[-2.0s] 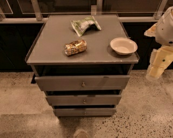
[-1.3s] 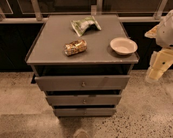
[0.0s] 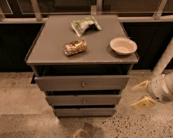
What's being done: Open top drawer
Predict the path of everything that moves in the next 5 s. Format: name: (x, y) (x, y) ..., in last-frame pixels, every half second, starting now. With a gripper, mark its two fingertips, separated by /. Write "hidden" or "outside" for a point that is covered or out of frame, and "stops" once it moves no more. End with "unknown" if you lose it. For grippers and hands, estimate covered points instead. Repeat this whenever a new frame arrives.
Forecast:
robot gripper with yellow fingers: (132, 89)/(131, 106) (131, 94)/(131, 100) (131, 95)/(131, 99) (124, 95)/(124, 98) (117, 87)/(116, 89) (116, 87)/(115, 89) (113, 85)/(112, 87) (112, 80)/(111, 82) (111, 75)/(111, 77) (110, 72)/(110, 74) (109, 71)/(108, 73)

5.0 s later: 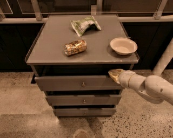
robot gripper with yellow fingers: (109, 71)/(108, 73) (108, 70)/(108, 71) (108, 69)/(108, 70) (107, 68)/(107, 70) (106, 68)/(105, 70) (106, 69)/(105, 70) (106, 69)/(106, 71) (105, 71)/(105, 73) (104, 72)/(104, 74) (103, 73)/(103, 74) (103, 73)/(103, 75)

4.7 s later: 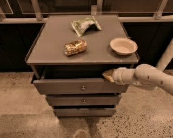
gray top drawer: (83, 76) (83, 76) (83, 79) (82, 81) (82, 82) (82, 83) (82, 84) (82, 87) (82, 89) (82, 91) (82, 91)
robot gripper with yellow fingers: (103, 73)/(102, 74) (103, 73)/(103, 75) (103, 77)/(102, 78) (102, 80)/(102, 82) (102, 81)/(101, 82) (102, 82)/(101, 84) (101, 86)/(100, 87) (101, 89)/(100, 90) (100, 92)/(100, 94) (100, 94)/(100, 96) (101, 95)/(100, 97)

